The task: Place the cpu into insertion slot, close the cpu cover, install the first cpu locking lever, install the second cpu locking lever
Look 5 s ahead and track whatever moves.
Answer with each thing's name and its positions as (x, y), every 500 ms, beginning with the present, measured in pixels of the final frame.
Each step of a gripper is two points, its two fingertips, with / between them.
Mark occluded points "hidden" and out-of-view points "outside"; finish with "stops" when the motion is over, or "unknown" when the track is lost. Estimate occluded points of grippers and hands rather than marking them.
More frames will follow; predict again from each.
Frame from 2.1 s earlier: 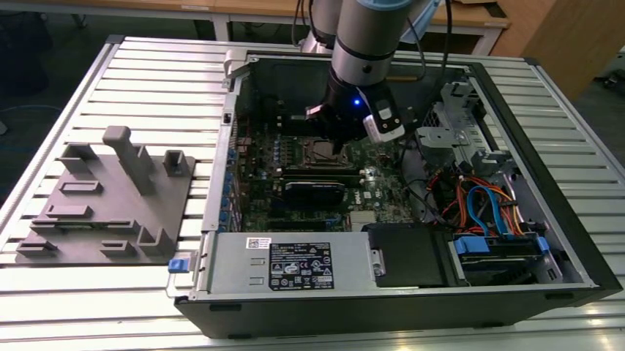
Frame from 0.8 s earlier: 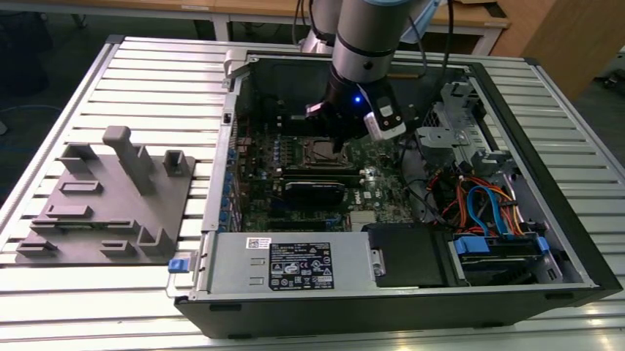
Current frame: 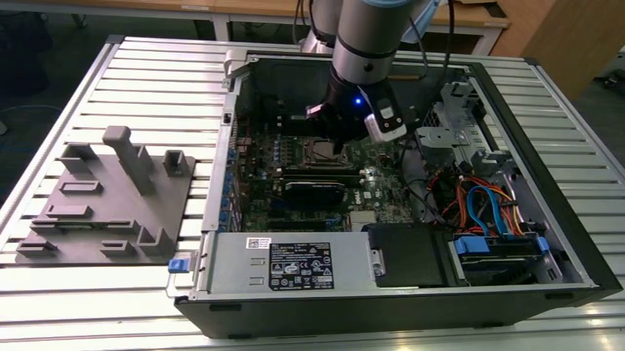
metal cpu locking lever: (343, 154) (342, 154) (341, 154) (339, 154) (334, 155) (330, 156) stops
gripper: (336, 158)/(336, 158) (336, 161)/(336, 161) (335, 162)/(335, 162) (334, 163)/(334, 163) (327, 163)/(327, 163) (321, 163)/(321, 163) stops

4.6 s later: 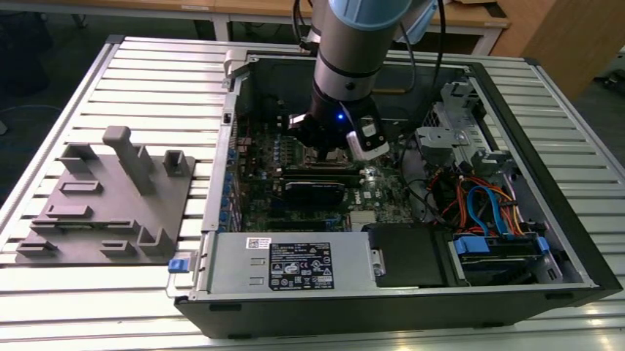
gripper: (321, 164)/(321, 164) (320, 164)/(320, 164) (317, 164)/(317, 164) (314, 166)/(314, 166) (312, 167)/(312, 167) stops

